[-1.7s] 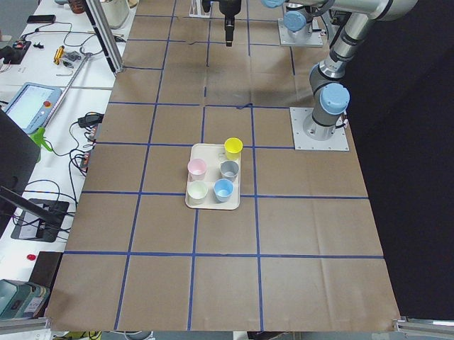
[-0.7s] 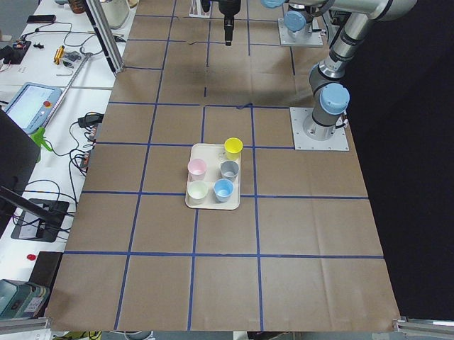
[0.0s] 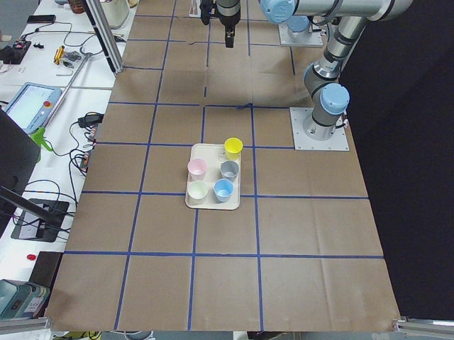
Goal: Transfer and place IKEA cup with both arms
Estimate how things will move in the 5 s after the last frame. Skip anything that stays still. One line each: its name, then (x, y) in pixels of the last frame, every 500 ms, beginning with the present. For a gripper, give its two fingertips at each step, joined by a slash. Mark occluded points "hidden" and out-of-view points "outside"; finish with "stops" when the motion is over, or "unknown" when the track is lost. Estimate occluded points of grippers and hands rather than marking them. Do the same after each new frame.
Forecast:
light blue cup: hidden (212, 3) (211, 4) (210, 5) hidden hidden hidden hidden (214, 41) (210, 82) (205, 119)
robot's left gripper: (231, 47)/(233, 25) (231, 41)/(232, 17) (225, 34)/(224, 10) (218, 19)/outside (214, 12)/outside (216, 3)/outside outside outside (215, 25)/(215, 24) (210, 79)/(210, 78) (205, 114)/(205, 113)
robot's right gripper: outside outside outside/(216, 7) outside/(218, 9) outside/(218, 9) outside/(218, 9) outside/(218, 9) outside/(217, 9) outside/(217, 10) (211, 0)/(213, 0) outside

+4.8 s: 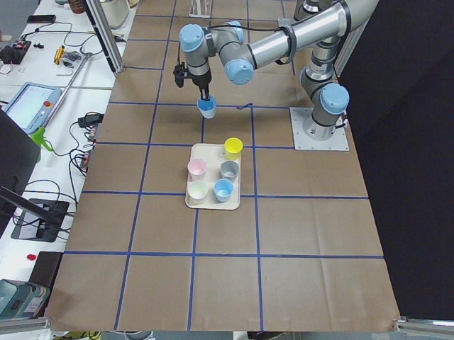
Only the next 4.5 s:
light blue cup: (207, 108) (203, 131) (203, 143) (204, 148) (206, 149) stops
checkerboard panel: hidden hidden hidden hidden hidden hidden (25, 6) (37, 13) (49, 19) (60, 25)
robot's left gripper: (208, 100)/(207, 99) (203, 128)/(203, 127) (205, 138)/(205, 138) (206, 142)/(206, 142) (206, 146)/(206, 141) (206, 142)/(205, 128) (209, 108)/(209, 94) (213, 64)/(213, 51) (219, 49)/(220, 35) (220, 48)/(221, 34)

